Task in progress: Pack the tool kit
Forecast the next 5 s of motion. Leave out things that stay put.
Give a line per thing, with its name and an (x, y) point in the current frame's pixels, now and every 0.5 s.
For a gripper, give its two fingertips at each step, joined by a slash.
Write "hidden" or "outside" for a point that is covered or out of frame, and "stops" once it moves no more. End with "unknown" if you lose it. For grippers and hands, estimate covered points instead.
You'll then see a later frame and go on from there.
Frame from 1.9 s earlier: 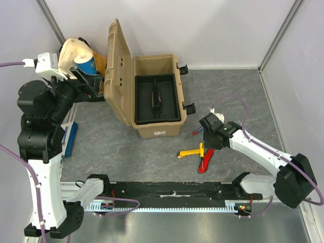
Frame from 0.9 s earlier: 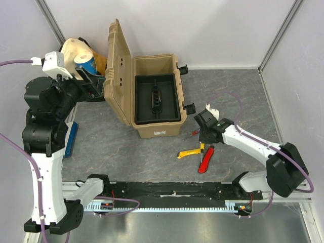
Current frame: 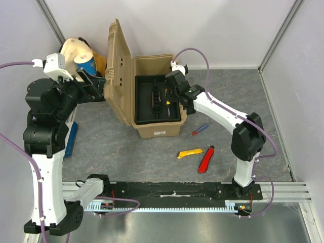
blue and red screwdriver: (196, 132) (196, 132) (196, 132) (196, 132) (197, 132) (205, 109) (187, 91) (169, 103) (167, 103) stops
robot's left gripper: (87, 83)/(104, 79) (89, 83)/(106, 79) (90, 83)/(107, 80) (90, 84)/(107, 80) (90, 84)/(107, 80) (90, 84)/(106, 80) (90, 83)/(107, 80) (91, 83)/(107, 80) (91, 83)/(108, 80) (94, 85)/(110, 82) (97, 85)/(113, 82)
robot's right gripper: (169, 95)/(170, 95) (172, 83)/(182, 84) (205, 109)/(214, 113) (201, 123)/(208, 128) (202, 127)/(205, 129) (213, 103)/(213, 103) (195, 73)/(196, 73) (167, 91)/(171, 90) (170, 84)/(181, 84) (174, 84)/(187, 84) (206, 123)/(222, 127)

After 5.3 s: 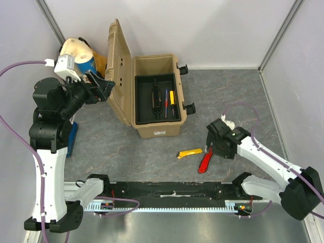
red utility knife: (206, 159) (208, 154) (210, 146) (196, 128) (163, 96) (144, 103) (145, 107) stops
robot's right gripper: (208, 153)/(224, 156) (200, 158)/(215, 161) (210, 158)/(214, 159) (207, 115)/(213, 116) (160, 92)/(166, 92) (139, 103)/(144, 103) (141, 104)/(147, 104) (140, 103)/(150, 103) (167, 98)/(179, 101) (198, 131)/(210, 139) (187, 138)/(196, 148)

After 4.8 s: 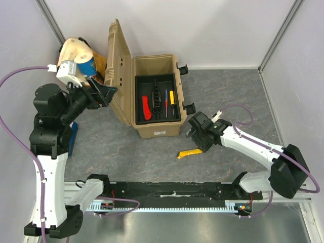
yellow box cutter: (190, 153) (190, 153) (190, 152) (194, 146) (198, 126) (181, 99) (156, 95) (149, 98) (151, 100) stops
robot's left gripper: (102, 89)/(116, 88) (101, 89)/(116, 88) (100, 89)/(115, 87) (99, 89)/(114, 86) (99, 89)/(114, 86) (99, 89)/(114, 86) (99, 89)/(114, 86) (99, 88)/(114, 85) (99, 88)/(114, 85) (99, 87)/(114, 85) (104, 77)/(119, 73)
robot's right gripper: (188, 137)/(199, 147) (191, 147)/(198, 157) (193, 147)/(197, 154) (200, 142)/(200, 142) (208, 122)/(208, 122) (195, 93)/(195, 93) (153, 90)/(153, 90) (149, 90)/(149, 90) (149, 93)/(151, 93) (149, 85)/(157, 83) (192, 85)/(207, 88)

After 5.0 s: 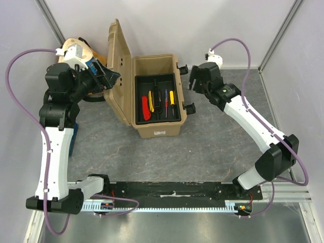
tan toolbox with hinged lid: (147, 89) (151, 88) (157, 92) (157, 93) (157, 94) (157, 94) (157, 93) (150, 91) (147, 91) stops
robot's left gripper: (104, 78)/(119, 74) (122, 71)/(133, 72) (147, 74)/(156, 77) (157, 98)/(170, 104) (160, 105)/(173, 114) (159, 106)/(172, 115) (160, 105)/(173, 115) (155, 100)/(172, 105) (151, 100)/(170, 103) (151, 101)/(167, 104) (149, 101)/(167, 103)
robot's right gripper: (189, 82)/(204, 85) (204, 92)/(217, 97) (208, 98)/(219, 107) (204, 112)/(209, 125) (192, 111)/(194, 121) (188, 107)/(189, 116) (185, 105)/(189, 115) (176, 105)/(186, 112) (173, 106)/(182, 110) (177, 107)/(184, 110) (188, 111)/(188, 111)

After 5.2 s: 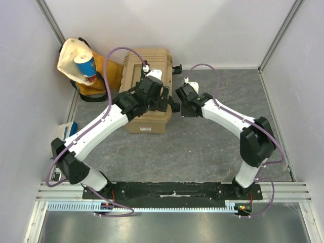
tan toolbox with hinged lid: (146, 91) (146, 91) (146, 91) (147, 89) (147, 89) (147, 89) (146, 95) (145, 110) (145, 116) stops
robot's left gripper: (145, 101)/(163, 103) (119, 100)/(137, 98) (121, 102)/(136, 102) (125, 100)/(137, 100) (119, 95)/(134, 94) (121, 88)/(134, 84) (120, 96)/(133, 93) (117, 118)/(131, 117) (112, 107)/(126, 103) (116, 106)/(130, 102) (119, 106)/(132, 102)
robot's right gripper: (188, 114)/(188, 114) (182, 104)/(182, 104) (180, 111)/(180, 111) (173, 111)/(173, 111) (178, 104)/(184, 105) (173, 84)/(179, 85) (168, 93)/(170, 93) (170, 122)/(173, 121) (200, 100)/(206, 103) (185, 105)/(190, 110) (178, 96)/(179, 102)

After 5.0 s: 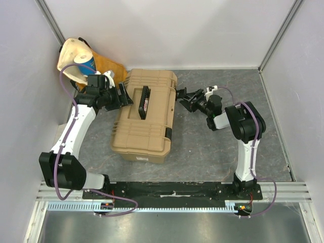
robot's left gripper: (119, 107)/(132, 103) (119, 106)/(133, 102) (120, 106)/(132, 102) (119, 106)/(132, 102) (119, 106)/(131, 102) (118, 106)/(131, 102) (118, 106)/(130, 102) (117, 106)/(130, 102) (117, 106)/(129, 102) (117, 106)/(129, 102) (115, 95)/(129, 91)
robot's right gripper: (179, 96)/(180, 102) (177, 95)/(177, 101) (176, 94)/(175, 101) (176, 92)/(174, 98) (174, 90)/(171, 98) (173, 91)/(172, 96) (173, 89)/(176, 94) (171, 85)/(176, 89) (171, 85)/(179, 91) (172, 88)/(179, 92) (178, 76)/(181, 77)

